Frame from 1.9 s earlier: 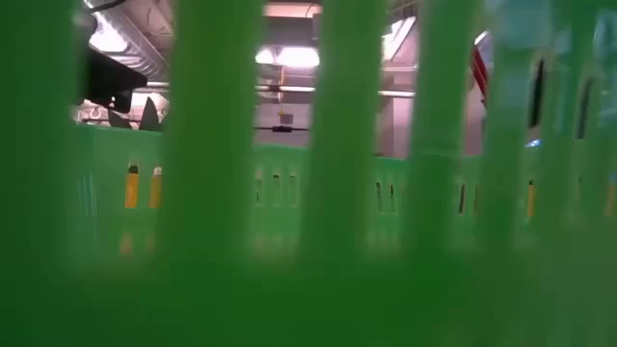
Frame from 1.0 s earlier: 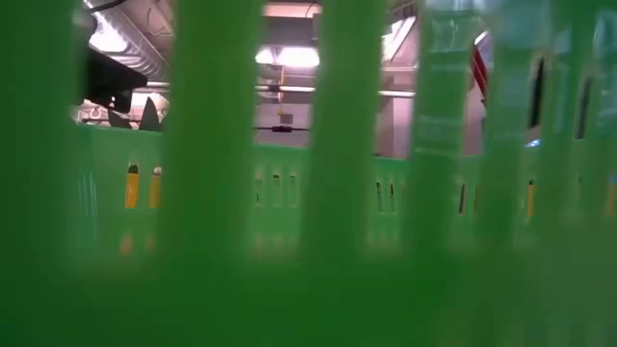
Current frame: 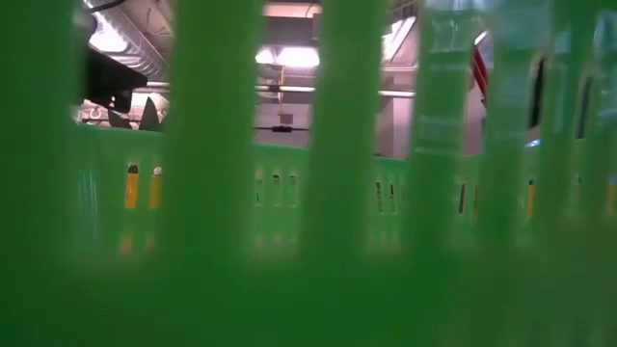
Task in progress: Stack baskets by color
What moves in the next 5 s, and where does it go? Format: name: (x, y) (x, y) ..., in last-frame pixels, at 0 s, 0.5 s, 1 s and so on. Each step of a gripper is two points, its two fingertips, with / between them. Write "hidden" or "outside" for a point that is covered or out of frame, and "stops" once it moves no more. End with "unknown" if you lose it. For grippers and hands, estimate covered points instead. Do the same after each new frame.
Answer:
green plastic basket: (307, 206) (307, 206) (307, 206) (307, 206) (307, 206) (307, 206) (307, 206) (307, 206) (356, 161) (380, 134) (393, 133)
robot's left gripper: (142, 79)/(142, 79) (142, 79)/(142, 79) (144, 77)/(144, 77) (142, 55)/(142, 55) (166, 44)/(166, 44) (166, 21)/(166, 21) (163, 17)/(163, 17) (162, 17)/(162, 17) (162, 18)/(162, 18) (154, 10)/(154, 10) (162, 19)/(162, 19)
robot's right gripper: (502, 52)/(501, 52) (463, 32)/(463, 32) (405, 37)/(405, 39) (376, 63)/(382, 75) (359, 137)/(368, 145) (338, 176)/(347, 183) (337, 189)/(346, 191) (339, 219)/(345, 220) (371, 159)/(371, 159) (370, 113)/(370, 113) (387, 128)/(387, 128)

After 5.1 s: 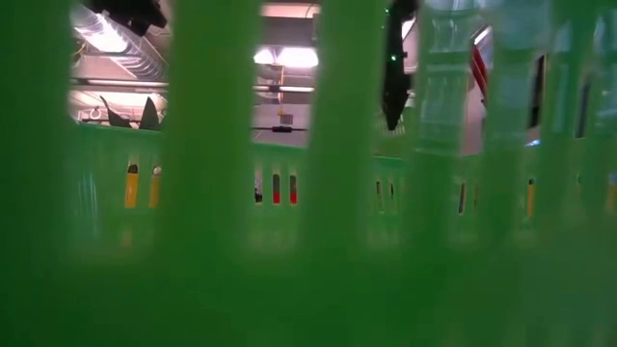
green plastic basket: (395, 135) (397, 155) (400, 187) (404, 205) stops
robot's right gripper: (392, 130)/(392, 130) (387, 146)/(387, 146) (383, 170)/(383, 170) (386, 178)/(384, 178) (378, 170)/(376, 170) (380, 169)/(379, 169) (372, 146)/(371, 146) (370, 150)/(365, 150) (356, 146)/(351, 145) (350, 171)/(345, 171) (351, 153)/(346, 153)

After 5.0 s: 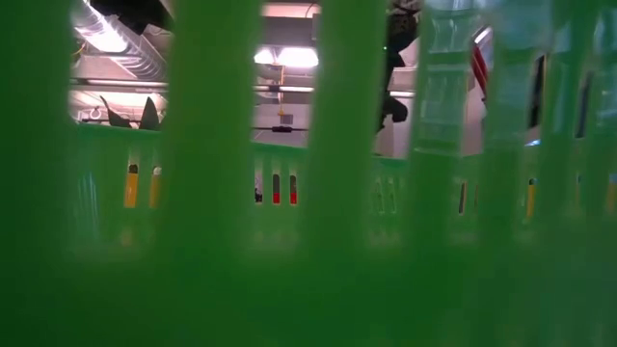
robot's left gripper: (177, 25)/(177, 25) (177, 25)/(177, 25) (177, 25)/(177, 25) (177, 25)/(177, 25) (177, 25)/(177, 25) (177, 25)/(177, 25) (177, 25)/(177, 25) (177, 25)/(177, 25) (176, 25)/(176, 25) (155, 8)/(155, 8) outside
robot's right gripper: (351, 153)/(346, 153) (357, 163)/(352, 164) (356, 177)/(351, 178) (363, 174)/(363, 174) (362, 170)/(361, 170) (365, 176)/(363, 176) (367, 177)/(365, 177) (364, 176)/(360, 178) (369, 140)/(364, 145) (350, 25)/(343, 34) outside

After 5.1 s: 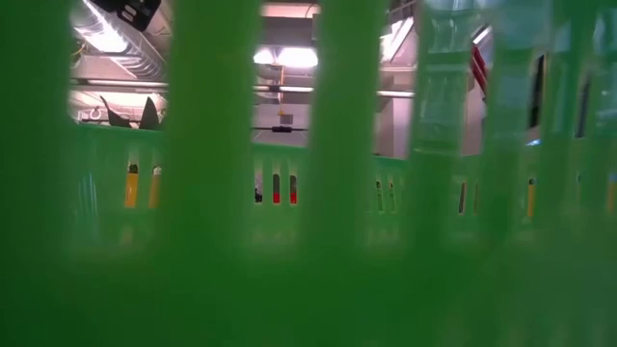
green plastic basket: (308, 173) (308, 173) (308, 173) (308, 173) (308, 173) (311, 133) (313, 87) (316, 41) (346, 85) (390, 125) (393, 166)
robot's right gripper: outside outside/(387, 21) (352, 89)/(331, 108) (347, 125)/(326, 137) (356, 213)/(334, 216) (302, 215)/(301, 215) (272, 99)/(272, 99) (357, 42)/(357, 43) (374, 83)/(374, 83) (421, 119)/(421, 119) (415, 164)/(415, 164)

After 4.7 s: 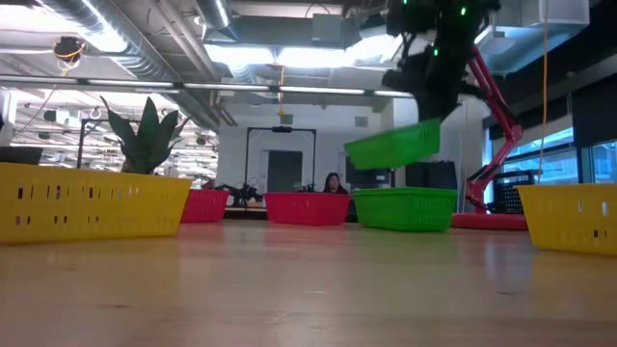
green plastic basket: (395, 147) (392, 170) (389, 167) (397, 168) (400, 178) (401, 181) (401, 183) (399, 183) (395, 181) (389, 180) (387, 179)
green plastic basket: (405, 208) (405, 208) (405, 208) (405, 208) (402, 209) (400, 209) (401, 209) (398, 209) (393, 209) (385, 209) (383, 209)
robot's right gripper: (418, 140)/(418, 140) (418, 170)/(418, 170) (413, 163)/(413, 163) (424, 165)/(424, 165) (419, 164)/(425, 165) (406, 149)/(413, 151) (409, 160)/(413, 161) (405, 156)/(405, 156) (406, 166)/(406, 166) (393, 161)/(395, 161) (389, 159)/(398, 163)

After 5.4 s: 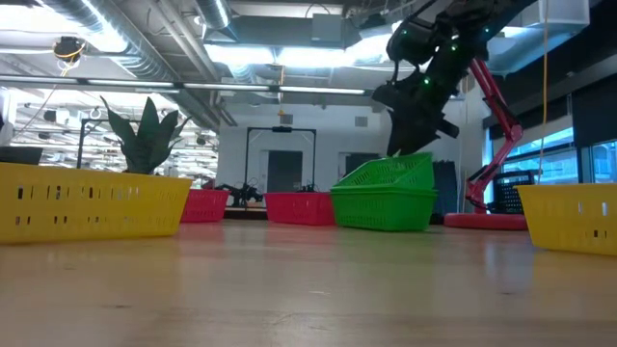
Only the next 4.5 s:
robot's right gripper: (385, 155)/(395, 158) (382, 145)/(392, 148) (387, 162)/(397, 165) (380, 157)/(389, 160) (380, 155)/(389, 157) (385, 172)/(394, 174) (372, 155)/(381, 156) (365, 179)/(374, 178) (344, 156)/(352, 160) (334, 142)/(341, 151)

